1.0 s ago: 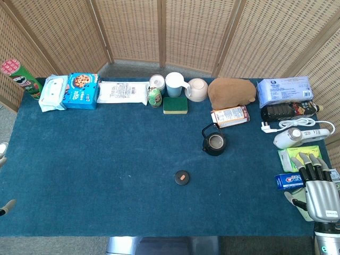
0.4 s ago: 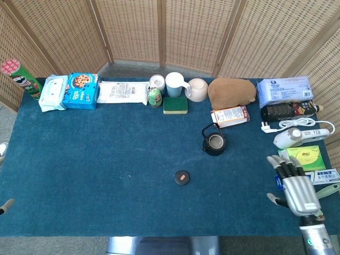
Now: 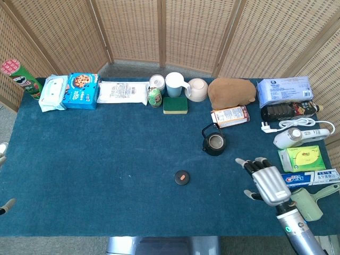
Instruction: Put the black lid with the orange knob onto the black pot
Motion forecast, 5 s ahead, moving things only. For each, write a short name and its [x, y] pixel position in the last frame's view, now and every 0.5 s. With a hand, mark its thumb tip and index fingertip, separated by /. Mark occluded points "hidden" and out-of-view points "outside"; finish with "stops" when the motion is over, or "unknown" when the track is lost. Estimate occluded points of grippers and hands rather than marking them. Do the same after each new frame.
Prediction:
black lid with orange knob: [182, 177] [182, 177] [182, 177] [182, 177] [182, 177] [182, 177] [182, 177] [181, 177] [185, 167] [204, 139] [215, 131]
left robot hand: [14, 200]/[6, 157] [13, 199]/[3, 157] [11, 200]/[2, 157] [10, 200]/[1, 158] [10, 201]/[1, 158] [9, 201]/[0, 158] [8, 201]/[0, 159] [6, 201]/[0, 159] [6, 200]/[0, 158] [8, 199]/[0, 158] [10, 196]/[0, 156]
right robot hand: [245, 192]/[237, 160] [220, 194]/[208, 166] [203, 196]/[190, 169] [193, 193]/[179, 169] [188, 190]/[175, 168] [186, 188]/[175, 167] [184, 186]/[175, 166] [184, 185]/[174, 166] [188, 176]/[179, 155] [205, 149]/[199, 126] [216, 141]/[213, 117]

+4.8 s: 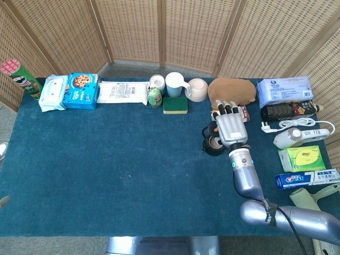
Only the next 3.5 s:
black lid with orange knob: [216, 129] [215, 133] [212, 137] [214, 139] [216, 140] stops
right robot hand: [216, 139]/[213, 115] [217, 143]/[212, 120] [212, 147]/[209, 124] [215, 147]/[212, 125] [216, 148]/[214, 127] [217, 149]/[214, 127] [223, 150]/[219, 124] [231, 149]/[226, 121]

